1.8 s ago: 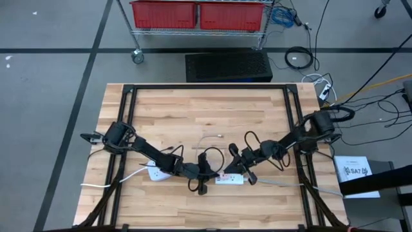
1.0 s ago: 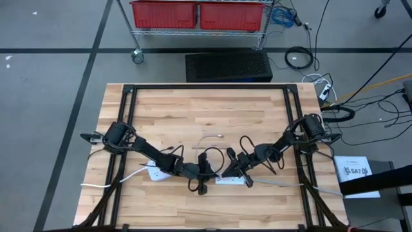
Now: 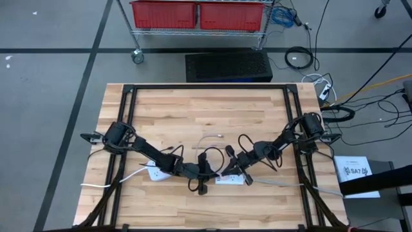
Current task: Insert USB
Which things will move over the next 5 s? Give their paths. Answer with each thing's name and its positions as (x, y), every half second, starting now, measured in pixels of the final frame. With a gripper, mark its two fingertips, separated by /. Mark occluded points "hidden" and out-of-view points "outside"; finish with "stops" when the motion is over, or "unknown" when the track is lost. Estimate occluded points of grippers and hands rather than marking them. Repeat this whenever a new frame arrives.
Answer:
robot's left gripper: (218, 176)/(218, 177) (218, 176)/(218, 177) (218, 176)/(218, 177) (218, 176)/(218, 177) (218, 176)/(218, 177) (218, 176)/(218, 177) (216, 175)/(216, 176) (210, 169)/(210, 170) (212, 173)/(212, 173) (215, 171)/(214, 177) (216, 167)/(215, 176)

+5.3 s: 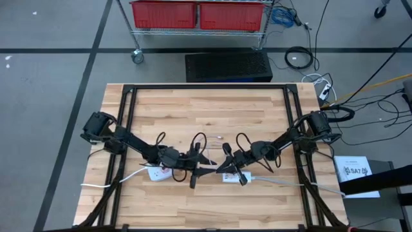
robot's left gripper: (217, 165)/(216, 171) (217, 166)/(217, 166) (216, 161)/(216, 161) (216, 158)/(216, 158) (217, 158)/(217, 158) (217, 158)/(217, 159) (226, 165)/(226, 166) (232, 169)/(232, 169) stops
robot's right gripper: (216, 172)/(216, 172) (215, 170)/(215, 170) (214, 164)/(212, 159) (221, 162)/(220, 156) (214, 162)/(215, 156) (216, 162)/(216, 162) (227, 169)/(227, 169) (233, 171)/(233, 171) (231, 173)/(231, 173) stops

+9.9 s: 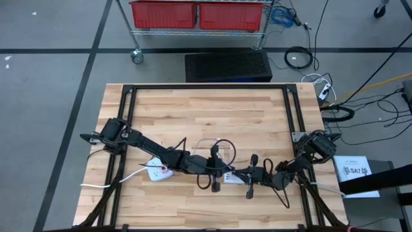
white rectangular power strip with pink adapter: (238, 177) (238, 178) (237, 180) (235, 182) (238, 182) (241, 181) (244, 180) (247, 179) (248, 179) stops
robot's left gripper: (236, 168)/(236, 169) (236, 168)/(236, 168) (235, 169)/(235, 169) (235, 170)/(235, 170) (237, 169)/(237, 169) (236, 173)/(236, 174) (236, 173)/(236, 173) (236, 172)/(236, 172) (240, 172)/(240, 172) (248, 174)/(248, 175) (248, 174)/(248, 175)
robot's right gripper: (233, 173)/(233, 173) (233, 174)/(233, 174) (232, 177)/(232, 177) (230, 180)/(230, 178) (230, 183)/(230, 178) (239, 180)/(239, 175) (238, 178)/(238, 172) (234, 175)/(234, 174) (241, 175)/(241, 175) (246, 173)/(246, 173) (248, 176)/(248, 176)

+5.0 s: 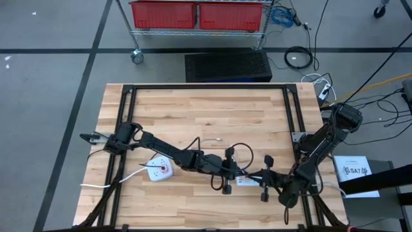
white rectangular power strip with pink adapter: (250, 180) (251, 180) (252, 180) (252, 179) (250, 175) (247, 172) (245, 170) (244, 170) (245, 175) (246, 181) (248, 186)
pale pink USB cable: (216, 160) (216, 160) (216, 160) (216, 160) (216, 159) (215, 158) (215, 158) (214, 158) (215, 162) (216, 167) (218, 171)
robot's left gripper: (248, 174)/(248, 175) (248, 175)/(248, 175) (251, 174)/(250, 180) (245, 173)/(244, 180) (236, 172)/(235, 179) (225, 168)/(224, 175) (211, 162)/(211, 168) (209, 164)/(208, 171) stops
robot's right gripper: (248, 176)/(248, 176) (251, 176)/(251, 176) (252, 176)/(252, 176) (251, 175)/(251, 175) (252, 176)/(252, 176) (250, 170)/(250, 170) (243, 159)/(243, 159) (243, 161)/(243, 161) (242, 185)/(243, 182) (245, 185)/(246, 181) (245, 185)/(246, 180)

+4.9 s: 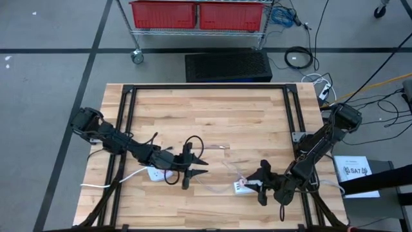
white rectangular power strip with pink adapter: (248, 186) (248, 186) (255, 186) (262, 186) (264, 186) stops
robot's left gripper: (208, 165)/(208, 172) (208, 165)/(208, 172) (208, 166)/(208, 172) (208, 166)/(208, 173) (203, 163)/(202, 170) (195, 146)/(195, 147) (185, 132)/(185, 132) (175, 122)/(175, 122) (167, 118)/(167, 118) (163, 117)/(163, 118) (160, 116)/(160, 116)
robot's right gripper: (245, 185)/(246, 180) (243, 184)/(245, 176) (242, 183)/(244, 173) (249, 183)/(250, 172) (253, 173)/(252, 162) (245, 144)/(246, 143) (248, 133)/(248, 133) (255, 126)/(255, 126) stops

